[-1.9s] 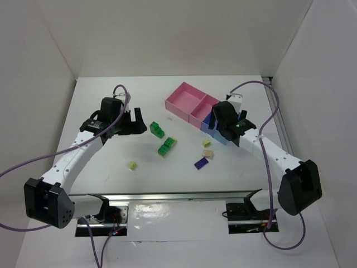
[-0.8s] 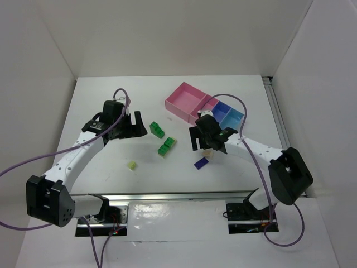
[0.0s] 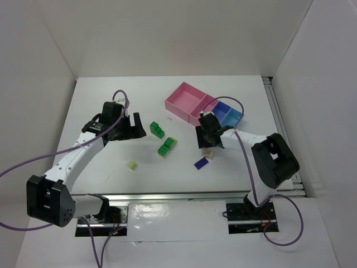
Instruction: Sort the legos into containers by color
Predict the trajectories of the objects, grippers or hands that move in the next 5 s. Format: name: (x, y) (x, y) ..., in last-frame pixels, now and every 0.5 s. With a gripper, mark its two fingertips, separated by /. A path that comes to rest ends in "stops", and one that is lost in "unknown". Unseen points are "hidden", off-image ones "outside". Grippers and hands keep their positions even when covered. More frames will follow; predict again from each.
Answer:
lime green lego brick: (132, 165) (132, 165) (132, 165) (132, 165) (132, 165) (133, 165) (149, 127) (170, 103) (188, 102) (191, 107) (191, 107)
robot's left gripper: (125, 136)/(143, 134) (120, 137)/(138, 134) (119, 135)/(137, 130) (124, 157)/(140, 150) (125, 168)/(139, 159) (129, 167)/(135, 163) (141, 136)/(145, 134) (170, 99)/(174, 98) (178, 99)/(191, 95) (143, 107)/(158, 105) (146, 136)/(161, 137)
robot's right gripper: (201, 145)/(210, 143) (201, 135)/(207, 134) (188, 100)/(195, 100) (184, 99)/(190, 99) (180, 101)/(195, 101) (188, 104)/(204, 104) (203, 116)/(220, 117) (219, 121)/(236, 125) (216, 129)/(235, 132) (183, 142)/(198, 139) (201, 145)/(217, 148)

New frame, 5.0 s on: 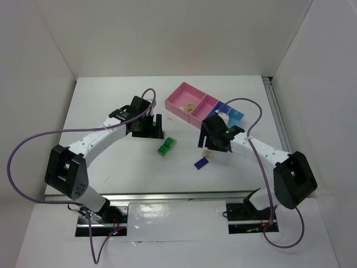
tan lego brick: (208, 154) (208, 154) (205, 150) (204, 132) (218, 116) hidden (214, 118) stops
dark blue lego plate: (201, 163) (201, 163) (201, 163) (201, 163) (201, 163) (201, 163) (201, 163) (198, 162) (196, 159) (224, 130) (231, 125)
robot's left gripper: (146, 136)/(161, 137) (149, 136)/(164, 138) (152, 136)/(167, 139) (152, 136)/(168, 139) (151, 136)/(167, 138) (149, 134)/(166, 136) (150, 134)/(166, 137) (149, 134)/(165, 136) (147, 132)/(164, 134) (138, 128)/(156, 131) (138, 131)/(156, 134)
robot's right gripper: (201, 145)/(217, 148) (204, 151)/(214, 155) (205, 152)/(210, 154) (205, 134)/(208, 135) (218, 111)/(224, 114) (208, 121)/(222, 124) (194, 166)/(210, 169) (189, 158)/(202, 160) (194, 156)/(200, 156) (225, 126)/(231, 128) (229, 119)/(238, 123)

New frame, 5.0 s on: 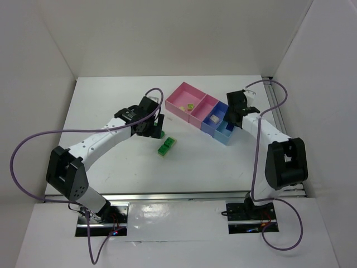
dark blue lego plate: (231, 125) (225, 129) stops
green rectangular lego brick: (155, 128) (155, 128) (155, 128) (156, 128) (157, 128) (167, 114) (171, 111) (171, 112) (170, 111) (169, 111) (160, 123)
long green lego plate: (157, 132) (157, 132) (157, 132) (158, 132) (158, 132) (171, 118) (177, 114) (177, 116) (177, 116) (186, 117) (193, 120)
small green lego brick: (161, 133) (161, 133) (161, 133) (161, 133) (161, 133) (170, 121) (173, 119) (173, 121) (173, 121) (183, 121) (190, 124)
small green lego brick: hidden (154, 129) (154, 129) hidden hidden (174, 109) (175, 109) (176, 111) (175, 110) (185, 111) hidden
robot's left gripper: (138, 131)/(156, 134) (138, 127)/(156, 125) (145, 129)/(158, 119) (150, 134)/(159, 125) (154, 131)/(158, 128) (164, 113)/(168, 111) (168, 111)/(169, 110) (170, 114)/(170, 113) (170, 114)/(170, 113) (170, 114)/(170, 113) (159, 120)/(163, 120)
robot's right gripper: (230, 119)/(238, 123) (220, 114)/(232, 118) (214, 110)/(229, 115) (213, 112)/(229, 117) (212, 115)/(228, 119) (197, 123)/(211, 125) (183, 127)/(190, 128) (177, 119)/(180, 120) (171, 117)/(172, 117) (183, 117)/(184, 117) (190, 120)/(194, 121)

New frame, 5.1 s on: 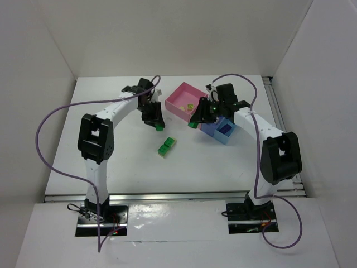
green rectangular lego brick: (158, 126) (153, 134) stops
long green lego plate: (195, 121) (194, 124) (185, 122) (183, 121) (184, 120) (193, 119) (198, 127) (211, 129) (222, 126) (216, 127) (204, 130)
small green lego brick: (192, 125) (192, 128) (182, 126) (180, 126) (179, 125) (170, 121) (171, 116) hidden hidden (205, 114) (205, 114)
small green lego brick: hidden hidden (184, 117) (181, 116) (183, 115) (192, 113) hidden hidden hidden hidden (196, 127)
robot's left gripper: (156, 127)/(161, 126) (148, 129)/(163, 130) (171, 126)/(175, 125) (179, 128)/(180, 127) (180, 127)/(180, 127) (169, 125)/(170, 125) (168, 120)/(170, 119) (189, 103)/(191, 103) (197, 113)/(200, 113) (197, 113)/(207, 112) (190, 118)/(192, 118)
robot's right gripper: (191, 121)/(196, 122) (191, 123)/(196, 124) (181, 122)/(183, 122) (177, 122)/(179, 122) (179, 121)/(181, 122) (190, 118)/(192, 119) (191, 126)/(195, 126) (205, 130)/(211, 131) (223, 121)/(229, 123) (215, 124)/(221, 126) (197, 129)/(201, 130)

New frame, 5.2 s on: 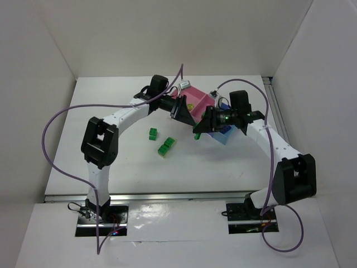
long green lego plate: (199, 132) (197, 132) (198, 132) (196, 131) (197, 132) (197, 133) (196, 134) (196, 133) (195, 132) (194, 126) (186, 129)
small green lego brick: (196, 127) (194, 127) (195, 127) (193, 127) (193, 127) (193, 129) (192, 129) (192, 129) (191, 128) (190, 121) (182, 125)
robot's left gripper: (194, 124)/(195, 124) (195, 124)/(194, 124) (197, 127)/(197, 126) (194, 125)/(194, 125) (179, 118)/(179, 118) (185, 119)/(186, 118) (193, 129)/(192, 128) (193, 127)/(193, 127) (191, 125)/(191, 125) (181, 118)/(181, 118) (172, 120)/(172, 120)
robot's right gripper: (194, 131)/(196, 131) (192, 131)/(194, 131) (193, 131)/(194, 131) (192, 131)/(194, 131) (194, 133)/(196, 133) (193, 134)/(195, 134) (192, 134)/(194, 134) (191, 133)/(193, 134) (191, 132)/(193, 132) (190, 126)/(193, 127) (181, 130)/(186, 131)

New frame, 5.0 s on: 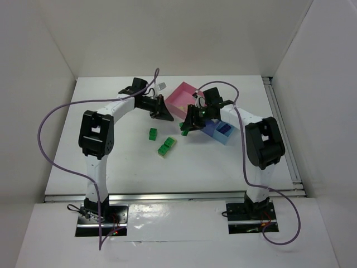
long green lego plate: (186, 129) (184, 141) (186, 143) (196, 129) (204, 116) (201, 107) (200, 115) stops
small green lego brick: (182, 125) (176, 130) (169, 128) (169, 128) (169, 128) (169, 128) (169, 128) (178, 121) (190, 115) (199, 114) (199, 114)
robot's left gripper: (172, 120)/(172, 120) (165, 121)/(165, 121) (165, 121)/(165, 121) (165, 121)/(165, 121) (163, 116)/(175, 116) (161, 121)/(174, 122) (165, 128)/(174, 129) (175, 124)/(175, 124) (197, 102)/(200, 102) (193, 105)/(203, 104) (145, 126)/(161, 125)
robot's right gripper: (181, 130)/(186, 131) (180, 138)/(190, 138) (177, 144)/(189, 143) (181, 148)/(187, 147) (201, 117)/(207, 117) (198, 107)/(205, 108) (198, 104)/(211, 107) (215, 91)/(229, 95) (228, 94)/(242, 99) (229, 99)/(243, 103) (226, 101)/(239, 106)

